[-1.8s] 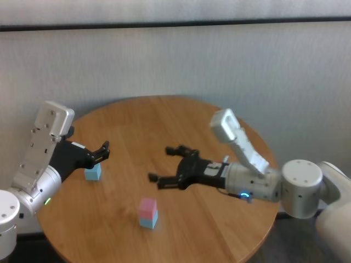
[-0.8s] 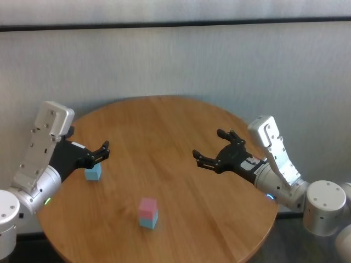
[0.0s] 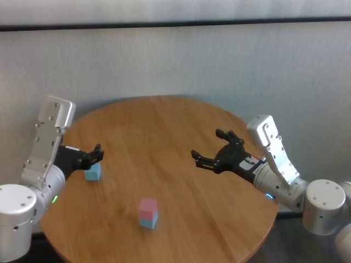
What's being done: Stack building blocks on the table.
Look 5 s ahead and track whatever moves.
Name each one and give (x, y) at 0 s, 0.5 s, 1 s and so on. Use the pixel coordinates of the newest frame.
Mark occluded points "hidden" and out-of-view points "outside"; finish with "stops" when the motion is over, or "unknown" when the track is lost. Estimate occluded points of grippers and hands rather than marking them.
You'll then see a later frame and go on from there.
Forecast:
robot's left gripper: (78, 141) (80, 149) (86, 154) (92, 162) (90, 159) (89, 168) (92, 166) stops

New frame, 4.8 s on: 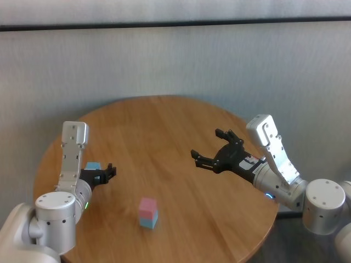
light blue cube: (93, 171) (93, 171) (94, 170) (94, 170) (96, 167) (106, 155) (124, 154) (139, 170) (142, 183) (146, 196) (146, 198)
robot's left gripper: (90, 166) (92, 165) (90, 165) (90, 165) (96, 162) (102, 147) (125, 147) (140, 172) (146, 187) (146, 195) (145, 193)

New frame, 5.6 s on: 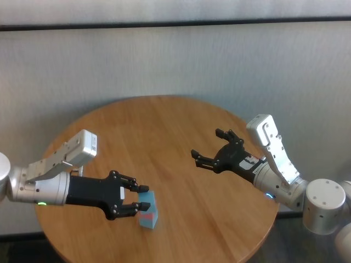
robot's left gripper: (146, 198) (143, 199) (146, 195) (145, 191) (145, 191) (145, 192) (145, 193) (147, 197) (147, 195) (147, 195) (142, 164)

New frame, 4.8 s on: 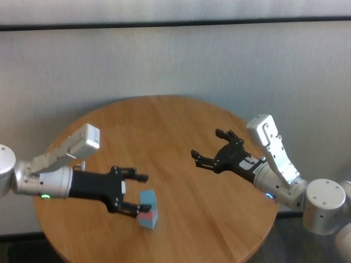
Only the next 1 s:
robot's left gripper: (146, 185) (133, 139) (129, 132)

